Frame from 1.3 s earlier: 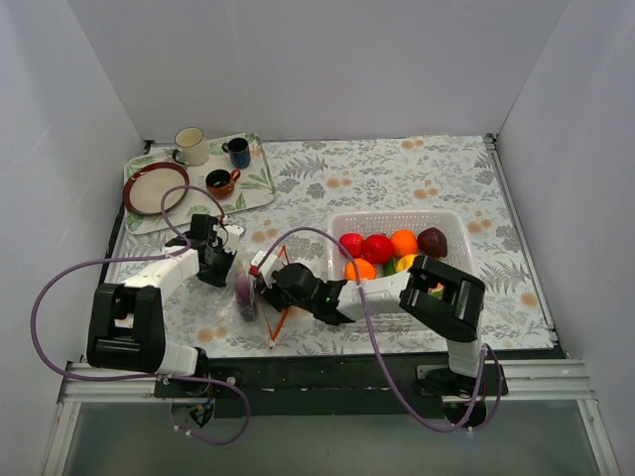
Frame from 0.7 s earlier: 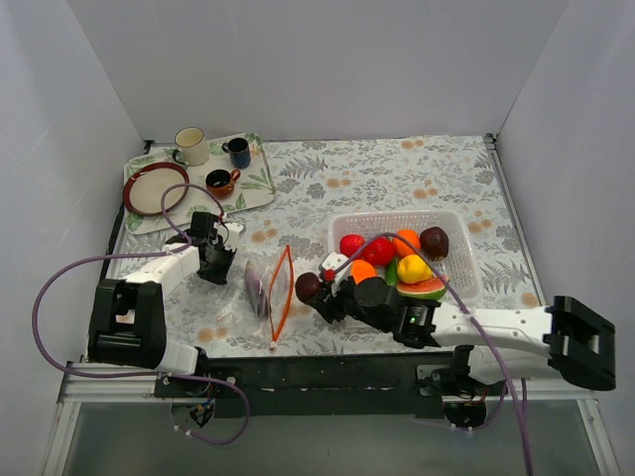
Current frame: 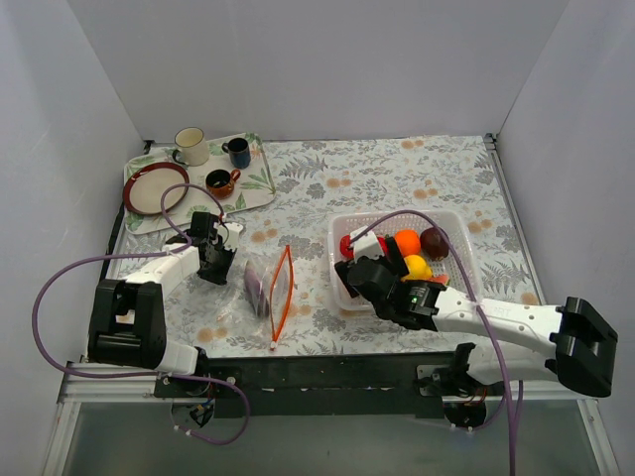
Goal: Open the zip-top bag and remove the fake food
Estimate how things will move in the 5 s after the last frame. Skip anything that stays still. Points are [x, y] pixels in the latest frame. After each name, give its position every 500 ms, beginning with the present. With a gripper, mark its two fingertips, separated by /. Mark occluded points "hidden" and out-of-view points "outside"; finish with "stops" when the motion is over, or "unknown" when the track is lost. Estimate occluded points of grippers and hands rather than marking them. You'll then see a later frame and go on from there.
clear zip-top bag with orange zipper: [254, 296] [254, 296] [254, 296] [252, 297] [243, 302] [234, 302] [226, 301] [228, 303] [236, 306] [247, 300] [247, 298]
purple fake eggplant: [255, 290] [255, 290] [255, 290] [254, 293] [246, 307] [232, 309] hidden hidden [220, 315] hidden hidden
white plastic basket: [404, 260] [404, 260] [404, 260] [404, 260] [404, 260] [404, 260] [404, 260] [404, 260] [404, 260] [404, 260] [418, 249]
fake orange: [405, 242] [405, 242] [405, 242] [405, 242] [405, 242] [405, 242] [405, 242] [405, 242] [405, 242] [405, 242] [416, 233]
fake orange: hidden [356, 275] [356, 275] [356, 275] [356, 275] [356, 275] [356, 275] [356, 275] [356, 275] [356, 275] [370, 266]
dark brown fake avocado: [434, 242] [434, 242] [434, 242] [434, 242] [434, 242] [434, 242] [434, 242] [434, 242] [434, 242] [434, 242] [445, 234]
yellow fake lemon: [414, 269] [414, 269] [414, 269] [414, 269] [414, 269] [414, 269] [414, 269] [414, 269] [414, 269] [414, 269] [427, 258]
fake watermelon slice: [423, 288] [423, 288] [423, 288] [423, 288] hidden [423, 288] [423, 288] [423, 288] [423, 288] [423, 288] [439, 273]
robot's right gripper: [353, 271]/[386, 255] [293, 287]/[311, 268] [283, 292]/[291, 281] [274, 305]/[278, 298] [255, 328]/[272, 298] [236, 317]/[255, 287] [223, 318]/[241, 288] [220, 328]/[229, 296] [246, 329]/[251, 312] [280, 314]/[288, 299] [346, 270]/[361, 259]

